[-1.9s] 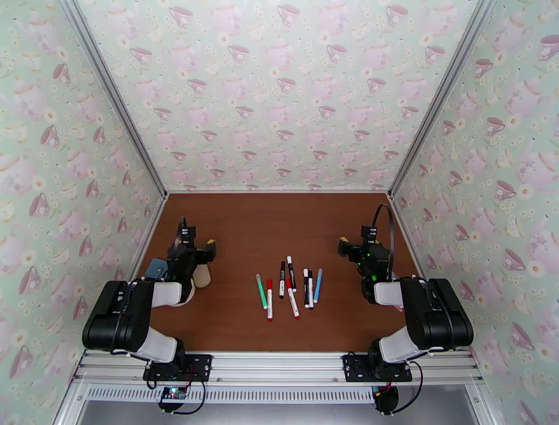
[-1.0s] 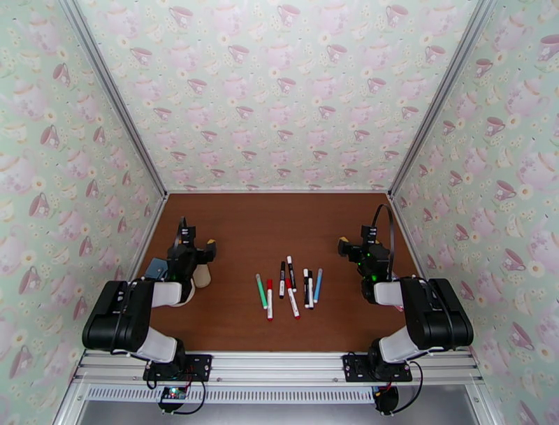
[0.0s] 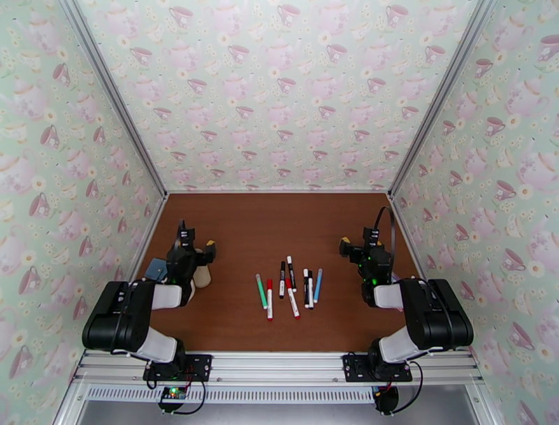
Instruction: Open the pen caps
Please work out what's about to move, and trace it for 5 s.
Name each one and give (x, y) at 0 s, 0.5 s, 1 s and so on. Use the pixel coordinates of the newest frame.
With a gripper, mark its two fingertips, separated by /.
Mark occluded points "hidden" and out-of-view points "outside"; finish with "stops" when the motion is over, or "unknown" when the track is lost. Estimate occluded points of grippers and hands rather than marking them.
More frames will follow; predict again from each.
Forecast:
green highlighter: (262, 293) (262, 293) (262, 293) (262, 293) (262, 293) (262, 293) (262, 293) (262, 293) (261, 293) (263, 288) (272, 281)
translucent pen cap: (259, 279) (259, 279) (259, 279) (259, 279) hidden hidden hidden hidden hidden hidden (275, 264)
left gripper: (211, 242)/(177, 242) (206, 238)/(167, 239) (225, 247)/(193, 244) (243, 259)/(216, 253) (253, 271)/(233, 268) (264, 284)/(249, 284) (268, 290)/(256, 292) (267, 291)/(257, 293) (265, 291)/(258, 293) (266, 287)/(260, 288) (274, 278)/(270, 282)
right gripper: (343, 239)/(379, 242) (347, 235)/(384, 240) (341, 236)/(374, 244) (333, 242)/(359, 253) (321, 255)/(338, 268) (308, 268)/(318, 283) (303, 274)/(310, 289) (303, 274)/(310, 289) (302, 274)/(309, 289) (299, 269)/(308, 283) (292, 257)/(303, 271)

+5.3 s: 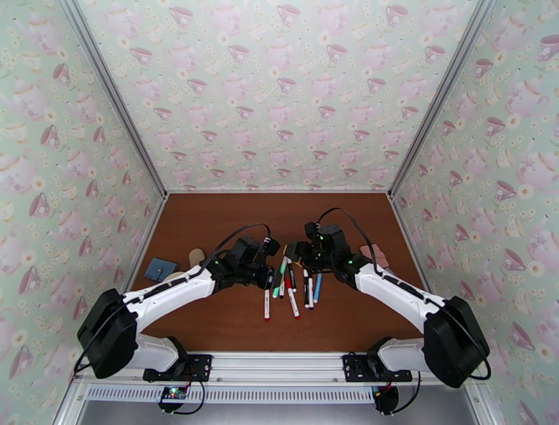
green highlighter: (279, 279) (280, 279) (280, 279) (280, 279) (278, 277) (278, 281) (278, 286) (273, 282) (262, 271) (257, 270) (252, 269)
left gripper: (281, 276)/(278, 282) (282, 276)/(279, 282) (282, 276)/(279, 282) (282, 277)/(278, 282) (281, 277)/(277, 282) (281, 282)/(277, 286) (281, 287)/(276, 290) (277, 284)/(271, 286) (268, 273)/(263, 276) (263, 272)/(258, 274) (258, 270)/(253, 273)
right gripper: (286, 250)/(297, 264) (282, 254)/(292, 265) (281, 257)/(287, 263) (281, 257)/(285, 261) (281, 256)/(285, 259) (291, 252)/(295, 255) (303, 247)/(307, 251) (316, 247)/(320, 252) (325, 254)/(329, 257) (327, 256)/(331, 258) (329, 258)/(334, 259)

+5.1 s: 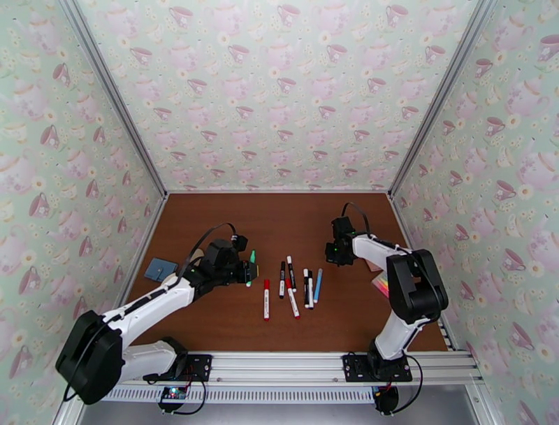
green highlighter: (251, 268) (248, 270) (243, 268) (234, 262) (236, 254) (236, 248) (234, 253) (235, 256) hidden hidden (235, 256)
left gripper: (257, 270)/(252, 273) (254, 272)/(249, 275) (249, 268)/(244, 270) (238, 264)/(233, 265) (239, 256)/(234, 257) (239, 251)/(233, 251) (239, 255)/(230, 255) (242, 252)/(230, 252) (252, 257)/(241, 257) (266, 274)/(255, 274) (274, 290)/(261, 290)
right gripper: (329, 259)/(335, 259) (328, 261)/(335, 261) (328, 261)/(337, 261) (325, 253)/(335, 255) (320, 253)/(330, 258) (316, 252)/(326, 259) (316, 252)/(325, 259) (317, 253)/(327, 260) (319, 258)/(328, 265) (320, 266)/(329, 274) (318, 271)/(327, 279)

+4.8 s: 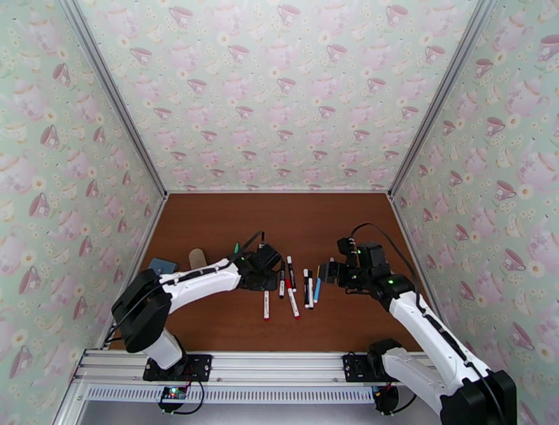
red and white marker: (266, 303) (266, 303) (266, 302) (265, 301) (266, 299) (271, 291) (277, 282) (281, 284) stops
left gripper: (274, 285)/(262, 285) (273, 296)/(260, 296) (271, 297)/(261, 297) (269, 297)/(262, 297) (269, 295)/(263, 296) (275, 285)/(270, 287) (280, 275)/(276, 279) (284, 276)/(280, 280) stops
right gripper: (319, 271)/(328, 279) (317, 272)/(326, 280) (316, 270)/(324, 278) (314, 268)/(323, 276) (312, 265)/(321, 274) (308, 259)/(320, 271) (304, 253)/(318, 268) (295, 252)/(309, 266) (289, 253)/(300, 265) (288, 255)/(295, 263) (289, 255)/(293, 260)

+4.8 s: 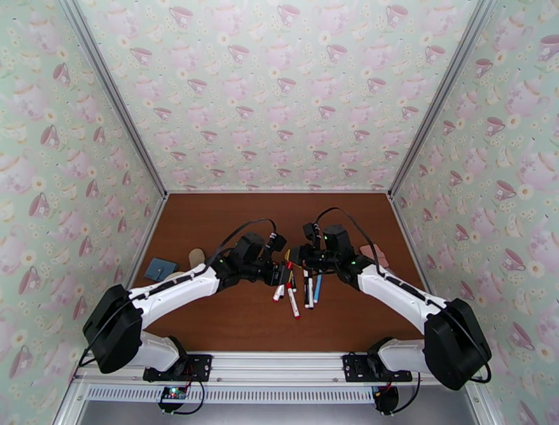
red and white marker: (283, 282) (283, 280) (284, 279) (284, 279) (284, 278) (285, 278) (288, 275) (292, 274) (289, 274) (289, 279) (284, 283)
right gripper: (289, 255)/(293, 261) (289, 254)/(293, 259) (288, 252)/(293, 258) (288, 252)/(293, 258) (289, 253)/(293, 259) (289, 254)/(293, 260) (293, 252)/(297, 257) (297, 250)/(301, 255) (295, 250)/(300, 255) (302, 244)/(307, 249) (315, 237)/(319, 242)

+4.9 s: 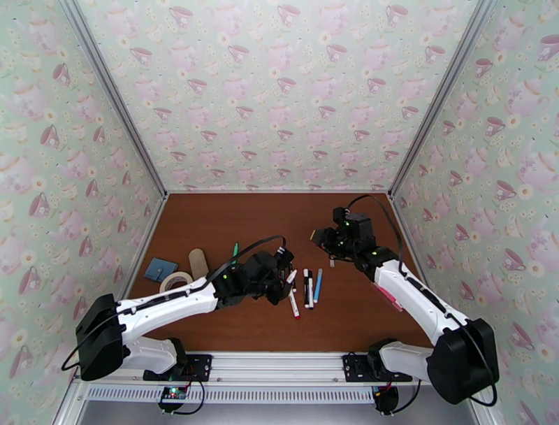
red and white marker: (286, 285) (276, 278) (265, 271) (256, 265) (257, 265) (258, 265) (257, 263) (254, 259) (251, 258) (248, 257) (245, 255)
left gripper: (290, 287)/(283, 289) (279, 280)/(273, 281) (269, 272)/(262, 273) (260, 267)/(254, 267) (261, 267)/(255, 267) (262, 266)/(256, 266) (261, 265)/(254, 265) (259, 264)/(252, 263) (256, 263)/(248, 261) (254, 262)/(244, 260) (252, 261)/(241, 259)
right gripper: (313, 235)/(316, 240) (321, 242)/(326, 246) (330, 250)/(336, 251) (336, 256)/(343, 256) (334, 259)/(341, 259) (333, 259)/(343, 260) (329, 254)/(340, 257) (323, 248)/(333, 252) (318, 249)/(328, 254) (313, 249)/(323, 256) (309, 250)/(319, 257)

